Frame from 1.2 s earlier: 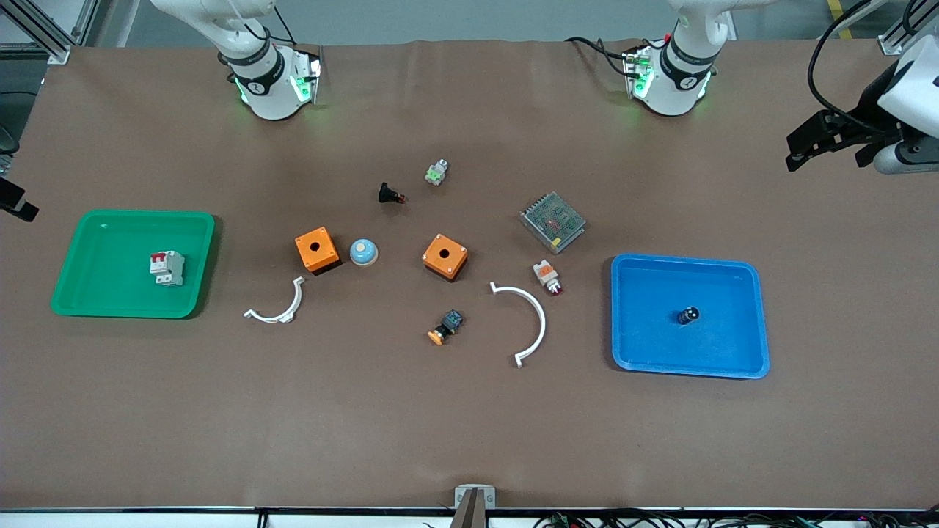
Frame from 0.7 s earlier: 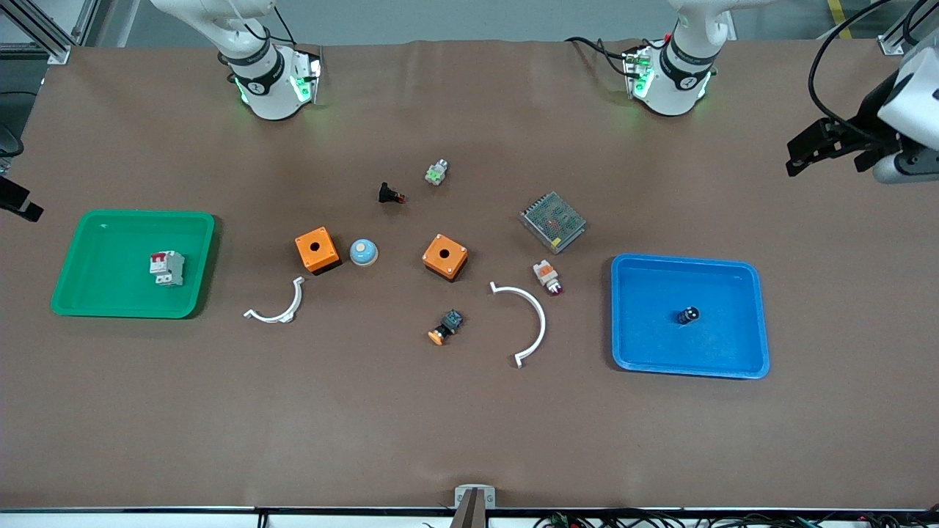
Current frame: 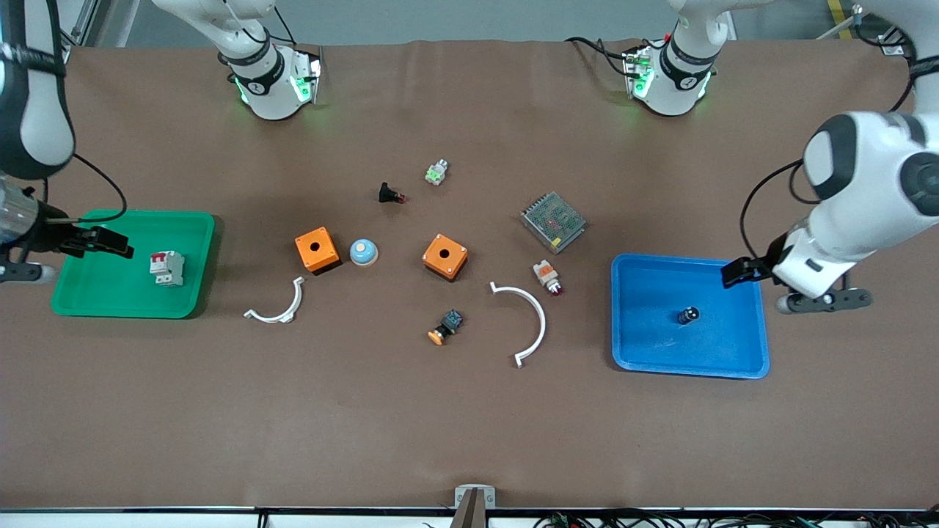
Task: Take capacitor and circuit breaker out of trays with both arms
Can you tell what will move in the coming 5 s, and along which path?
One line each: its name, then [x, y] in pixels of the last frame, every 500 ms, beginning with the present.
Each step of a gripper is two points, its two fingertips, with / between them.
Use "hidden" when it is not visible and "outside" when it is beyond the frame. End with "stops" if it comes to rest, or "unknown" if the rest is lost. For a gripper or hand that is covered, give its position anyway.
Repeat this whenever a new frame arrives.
white circuit breaker: [167, 268] [167, 268] [167, 269] [167, 270] [184, 282] [266, 293] [330, 303] stops
small black capacitor: [688, 315] [688, 315] [688, 315] [688, 315] [688, 315] [674, 303] [630, 285] hidden hidden hidden [494, 221]
robot's left gripper: [729, 283]/[774, 279] [692, 309]/[726, 306] [679, 315]/[708, 312] [677, 319]/[701, 316] [679, 320]/[694, 318] [683, 321]/[697, 320] [625, 293]/[639, 290] [536, 255]/[549, 250] [496, 234]/[508, 228] [485, 232]/[503, 220] [500, 267]/[532, 244]
robot's right gripper: [83, 253]/[129, 253] [101, 268]/[142, 261] [138, 269]/[174, 263] [156, 270]/[172, 267] [172, 282]/[188, 280] [266, 290]/[282, 294] [325, 300]/[341, 305] [315, 308]/[339, 319] [219, 301]/[259, 317] [130, 284]/[173, 294] [54, 240]/[105, 248]

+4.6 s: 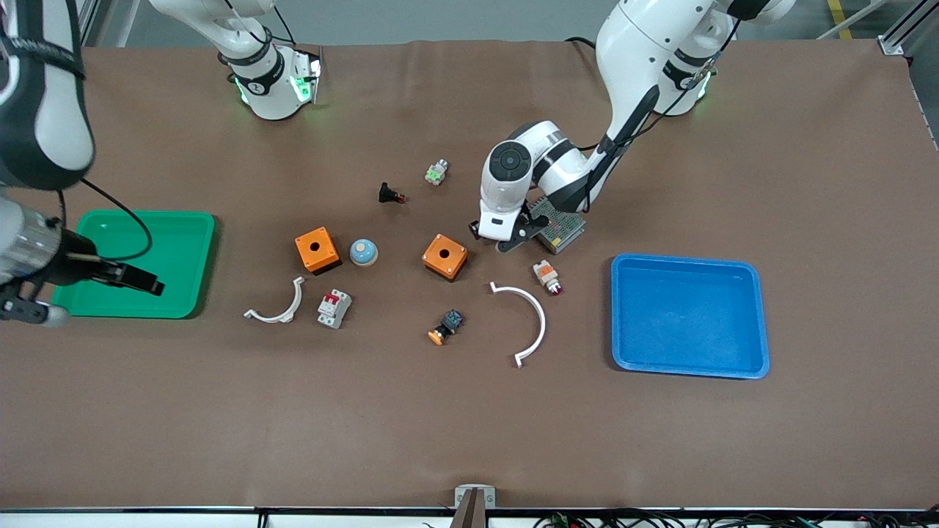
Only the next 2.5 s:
robot's left gripper: [483, 235]/[505, 221] [516, 281]/[549, 255] [635, 320]/[680, 296] [719, 284]/[774, 266] [782, 218]/[844, 208] [790, 165]/[852, 160]
robot's right gripper: [115, 280]/[159, 289] [37, 230]/[91, 239] [7, 213]/[65, 224] stops

